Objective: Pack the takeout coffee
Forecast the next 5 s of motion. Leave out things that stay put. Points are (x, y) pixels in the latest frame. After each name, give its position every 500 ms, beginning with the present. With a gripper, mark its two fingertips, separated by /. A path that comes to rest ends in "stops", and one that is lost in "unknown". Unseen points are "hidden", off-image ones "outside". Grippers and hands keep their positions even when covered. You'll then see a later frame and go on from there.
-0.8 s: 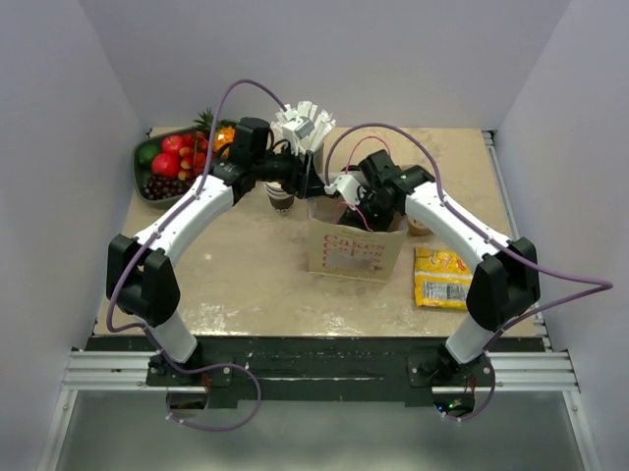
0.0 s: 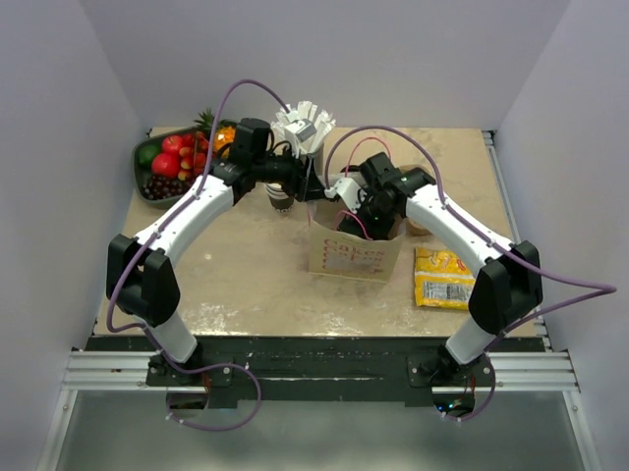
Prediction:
white paper-wrapped straw: (293, 139) (293, 139) (293, 139) (293, 139) (293, 139) (293, 139) (293, 139) (295, 116) (310, 126) (335, 179) (345, 193)
robot's left gripper: (320, 187)/(331, 195) (323, 184)/(332, 194) (325, 181)/(334, 192) (305, 124)/(316, 134) (267, 118)/(276, 120) (274, 125)/(278, 126) (276, 122)/(276, 122) (266, 75)/(266, 75) (263, 102)/(263, 102) (303, 168)/(303, 168) (320, 160)/(320, 160)
robot's right gripper: (361, 253)/(376, 225) (354, 239)/(370, 209) (351, 215)/(369, 183) (359, 177)/(388, 144) (377, 141)/(417, 116) (384, 148)/(423, 126) (385, 151)/(424, 129) (401, 141)/(443, 125) (434, 130)/(478, 124) (430, 140)/(472, 134) (431, 143)/(473, 136)

